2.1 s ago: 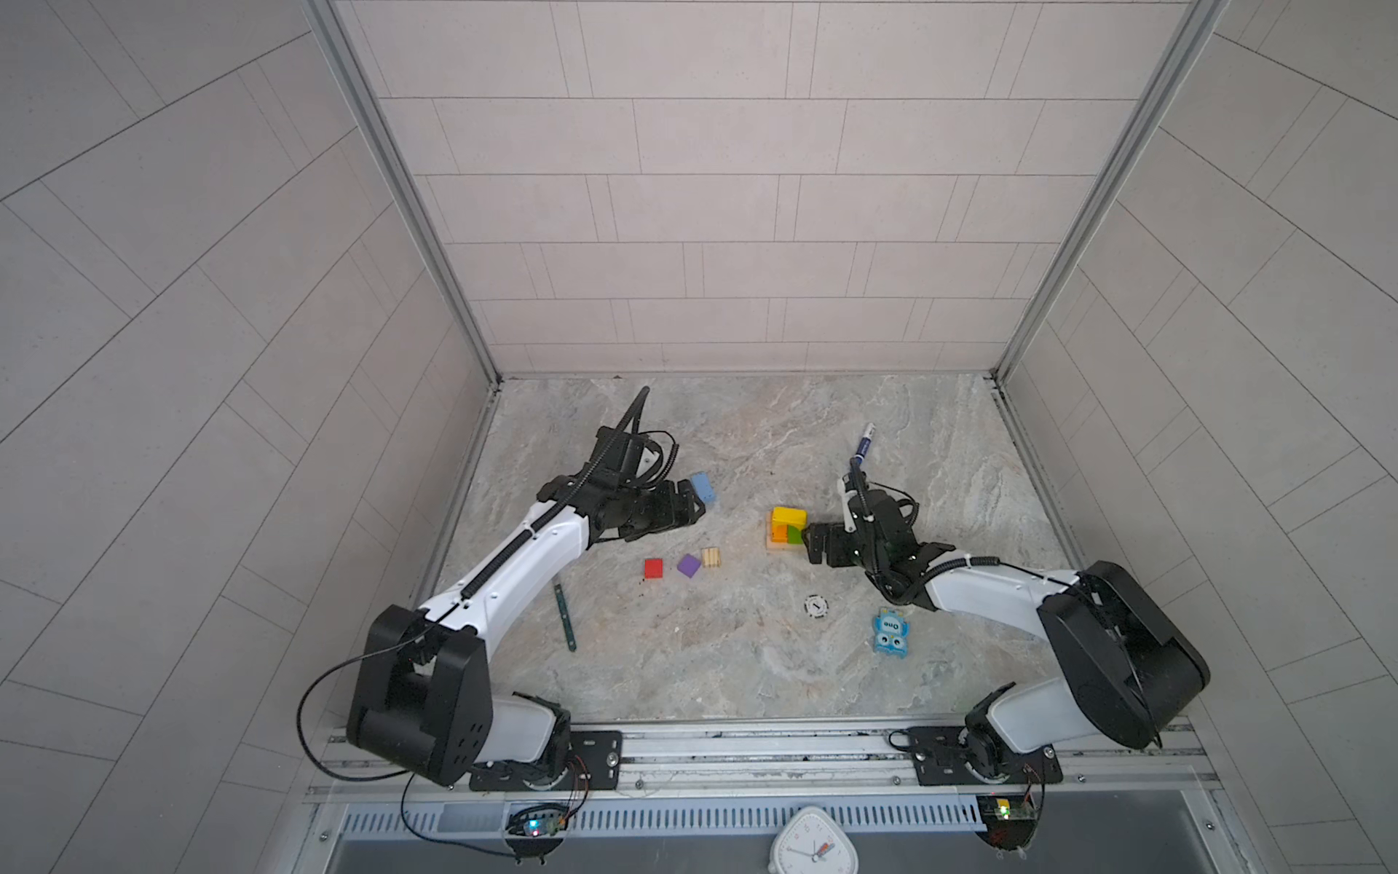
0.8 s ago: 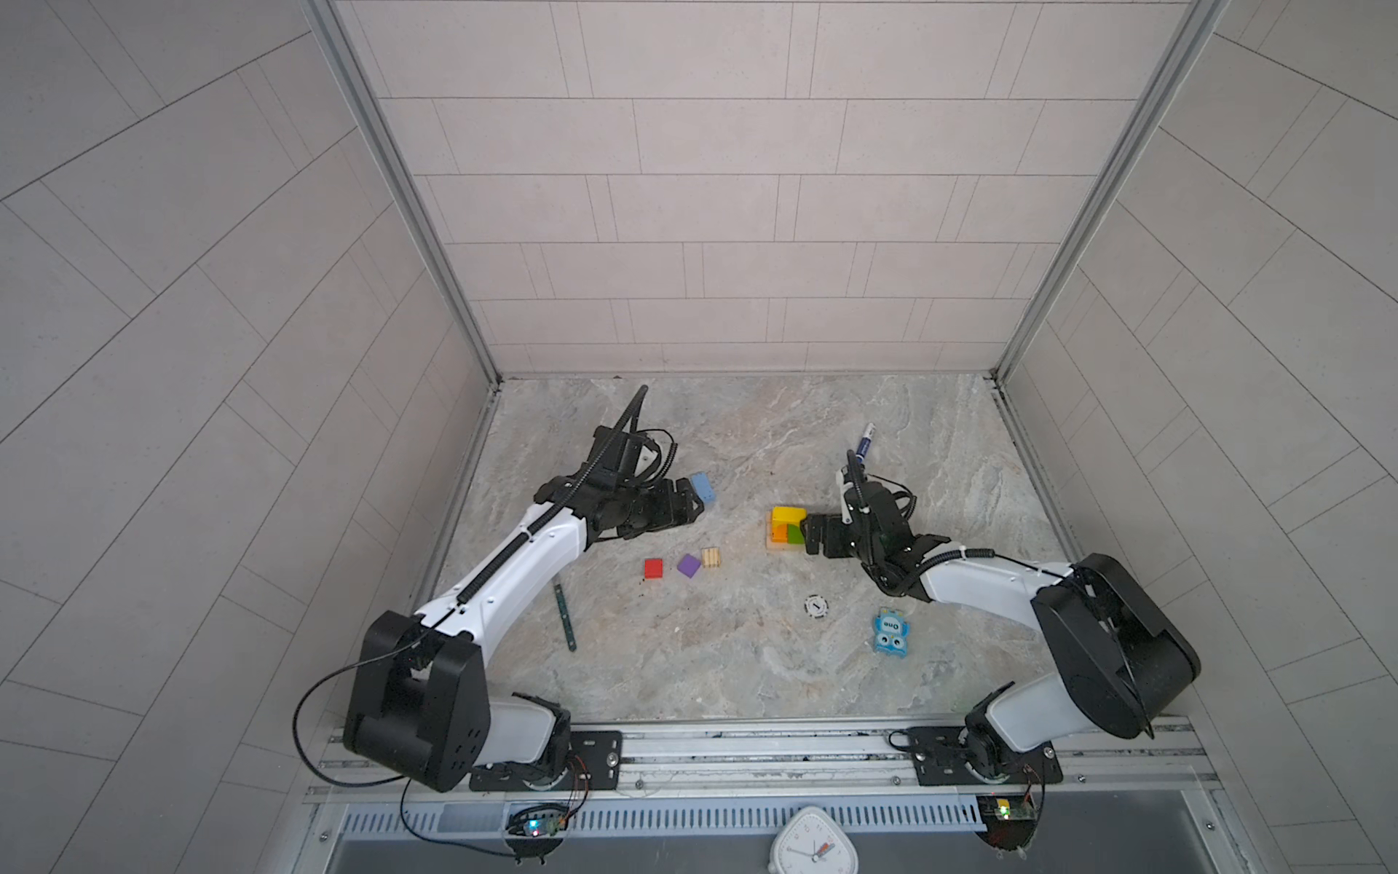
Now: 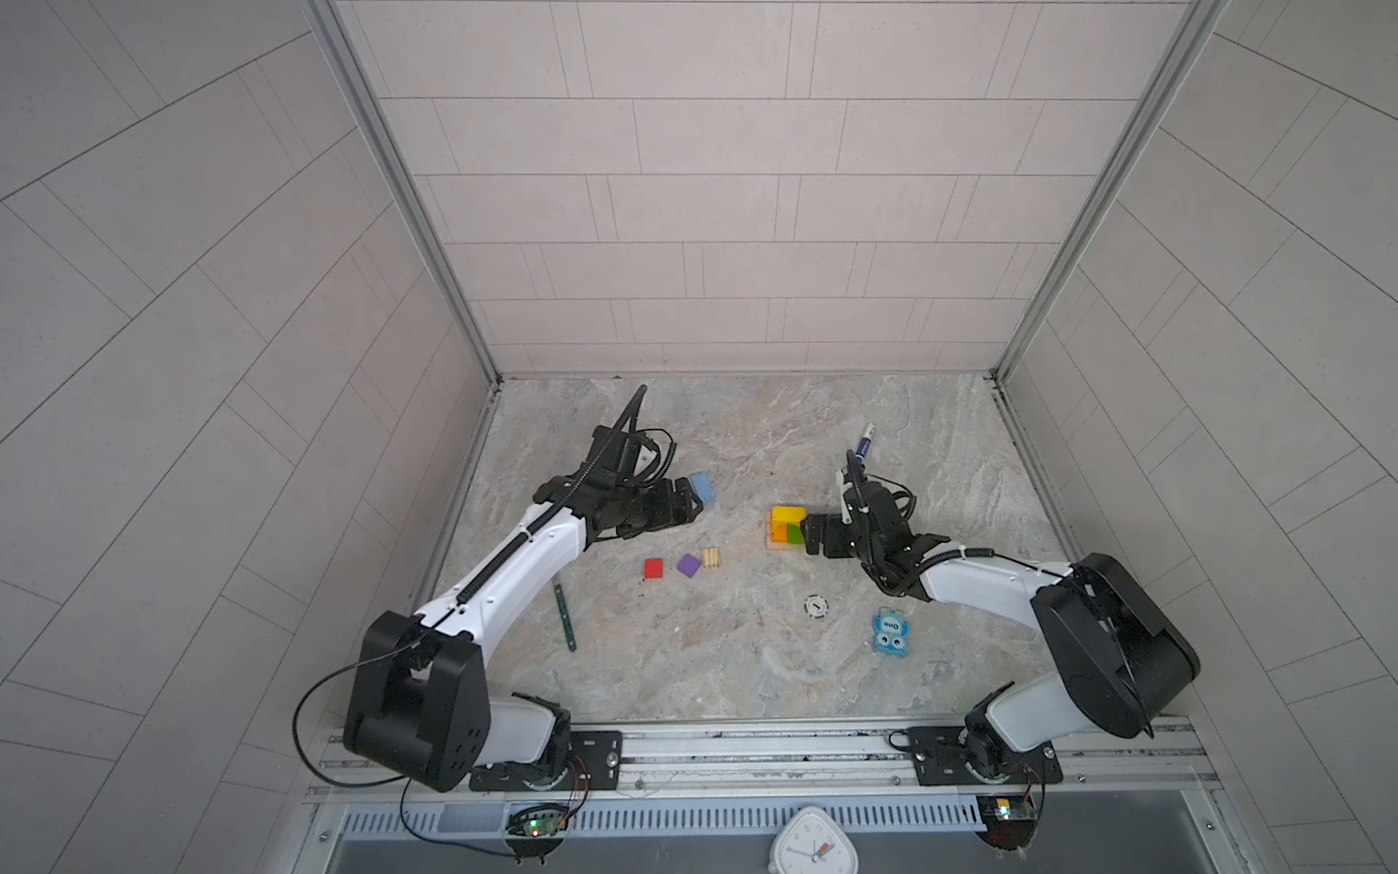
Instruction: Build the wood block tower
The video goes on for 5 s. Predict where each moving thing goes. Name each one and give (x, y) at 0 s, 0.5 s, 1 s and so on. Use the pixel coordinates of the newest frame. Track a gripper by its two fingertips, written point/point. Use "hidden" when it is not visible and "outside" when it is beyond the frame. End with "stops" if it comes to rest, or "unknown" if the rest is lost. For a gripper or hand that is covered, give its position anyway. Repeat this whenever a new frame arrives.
left gripper: (701, 516)/(690, 485) (697, 516)/(688, 485) (708, 494)/(701, 465) (719, 481)/(688, 485) (723, 485)/(684, 489) (719, 492)/(682, 494) (710, 496)/(686, 496) (713, 525)/(689, 524) (732, 581)/(709, 573) (738, 615)/(716, 605) (737, 620)/(715, 609)
right gripper: (808, 551)/(802, 520) (817, 544)/(808, 511) (834, 588)/(824, 553) (839, 614)/(826, 572) stops

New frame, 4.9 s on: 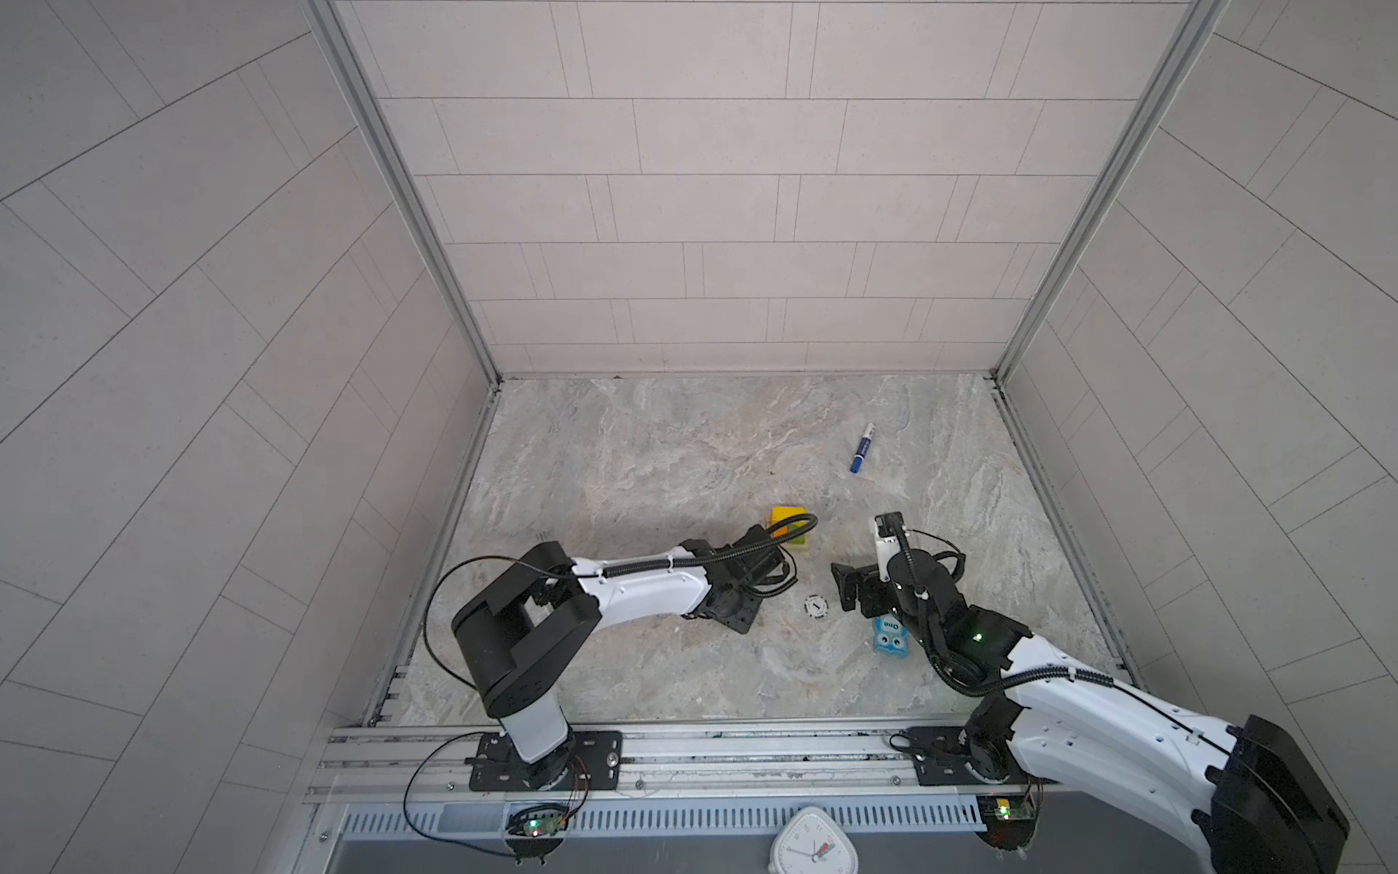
left gripper: (738, 618)/(716, 607) (732, 627)/(708, 614) (723, 627)/(701, 614) (716, 614)/(723, 583) (731, 612)/(740, 577) (741, 608)/(750, 571) (744, 605)/(751, 574) (741, 602)/(748, 577) (746, 590)/(752, 566) (764, 564)/(770, 541) (790, 531)/(793, 511)
right gripper: (843, 610)/(832, 566) (843, 610)/(832, 566) (843, 610)/(832, 566) (843, 610)/(832, 566) (841, 612)/(828, 568) (835, 618)/(816, 574) (832, 625)/(805, 583) (832, 626)/(804, 583) (835, 627)/(806, 582) (841, 631)/(812, 586) (848, 639)/(818, 593)

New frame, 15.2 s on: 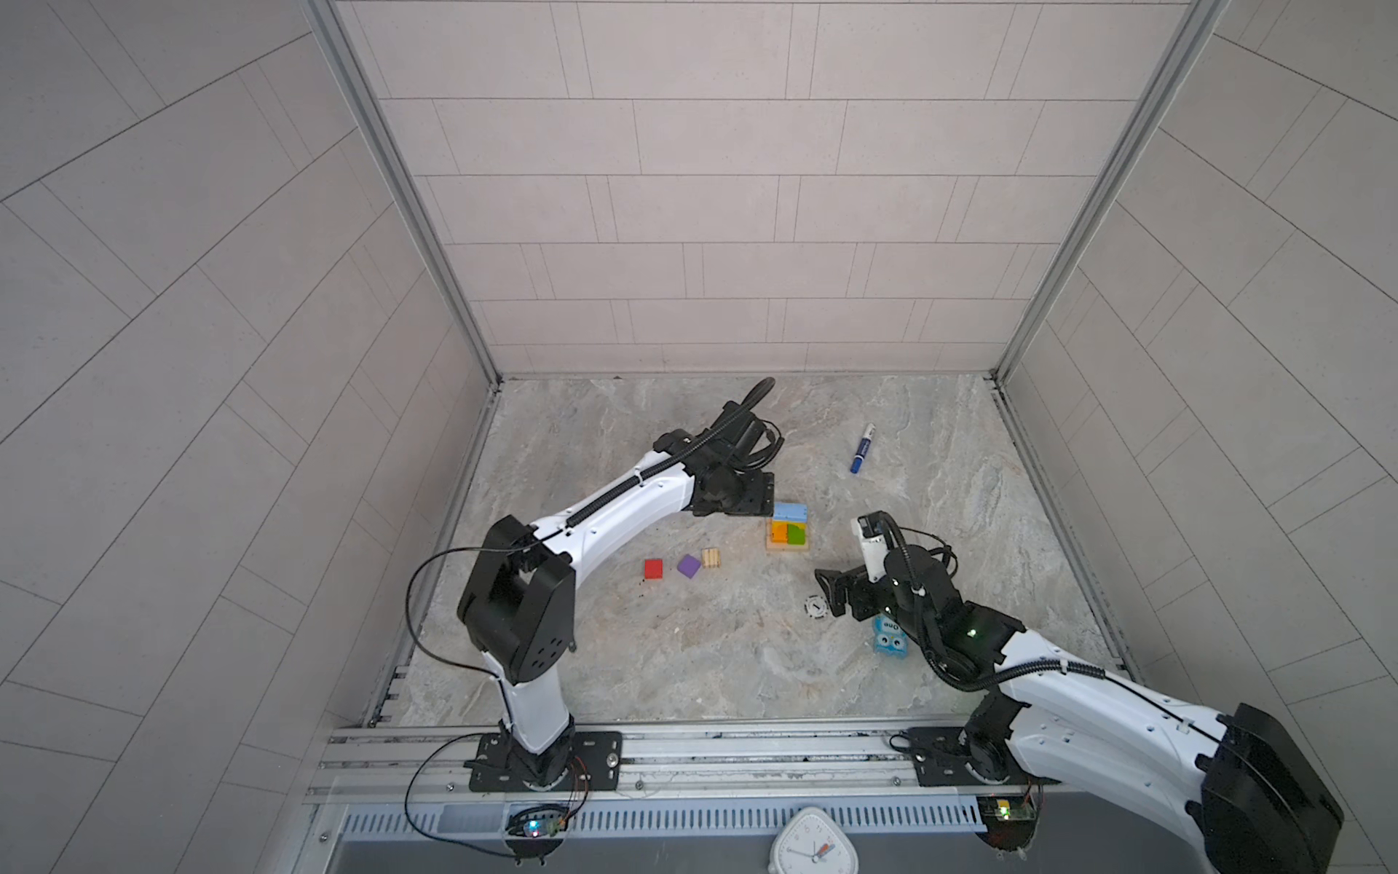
left gripper: (769, 513)/(771, 479) (701, 544)/(701, 511) (673, 559)/(633, 559) (669, 565)/(632, 565) (667, 569)/(635, 569) (664, 569)/(641, 570) (665, 567)/(643, 569) (676, 570)/(654, 570) (727, 592)/(706, 586) (741, 607)/(719, 599) (717, 588)/(711, 565)
right gripper: (834, 616)/(815, 572) (837, 616)/(817, 570) (841, 625)/(817, 579) (841, 625)/(817, 579) (841, 627)/(817, 581) (841, 627)/(817, 581) (841, 627)/(817, 581) (842, 628)/(818, 582) (845, 629)/(821, 583) (850, 631)/(828, 588) (824, 638)/(798, 600)

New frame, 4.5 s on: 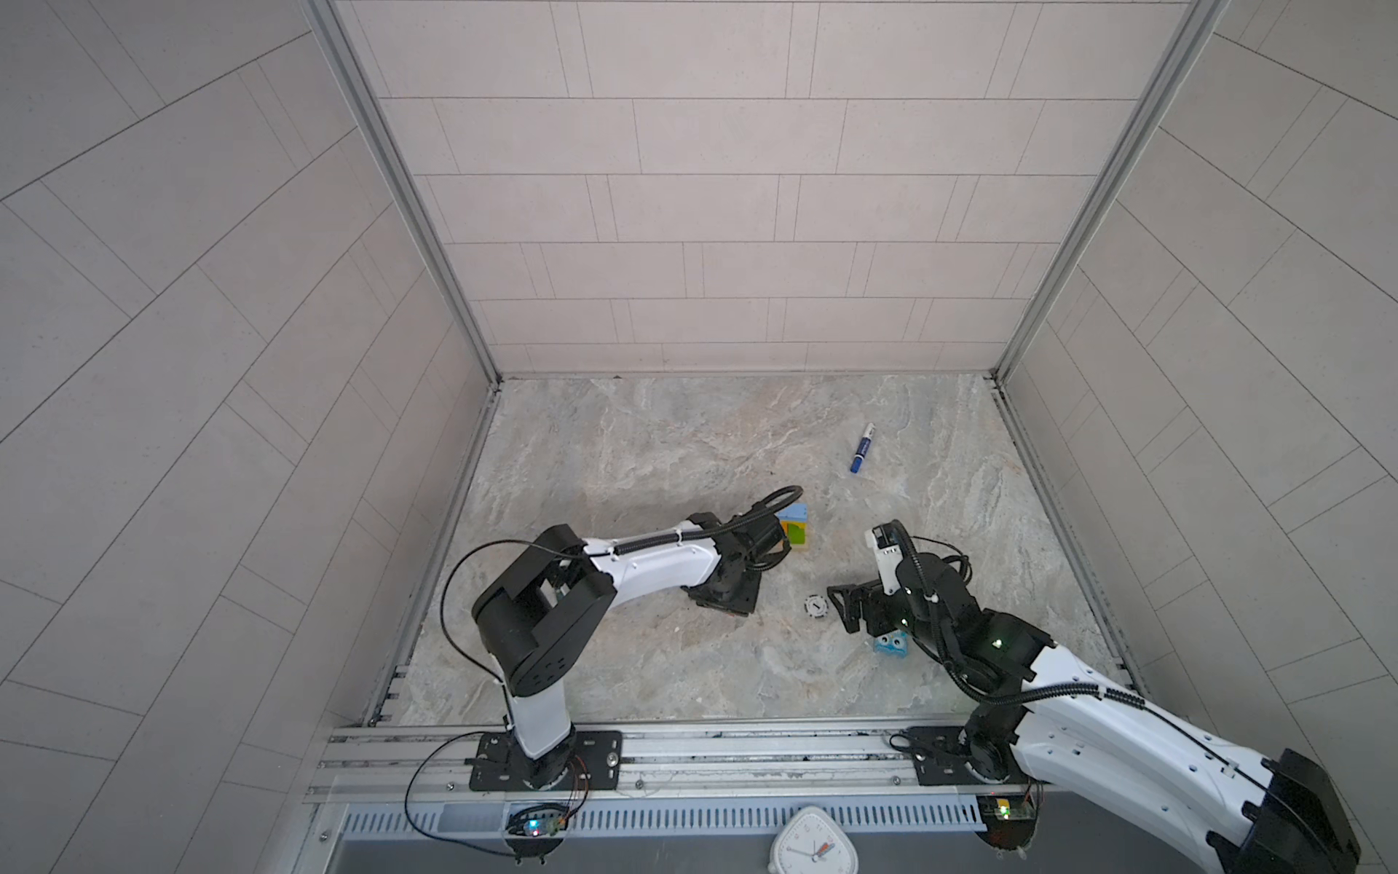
left gripper: (741, 607)/(719, 599) (717, 588)/(711, 565) (689, 572)/(691, 537) (667, 561)/(667, 524) stops
right gripper: (850, 631)/(828, 588) (824, 638)/(798, 600) (788, 636)/(762, 604) (750, 627)/(727, 600) (738, 625)/(714, 601) (736, 618)/(716, 601) (736, 614)/(719, 601) (736, 614)/(719, 601) (743, 597)/(725, 579) (755, 554)/(744, 534) (767, 524)/(762, 503)

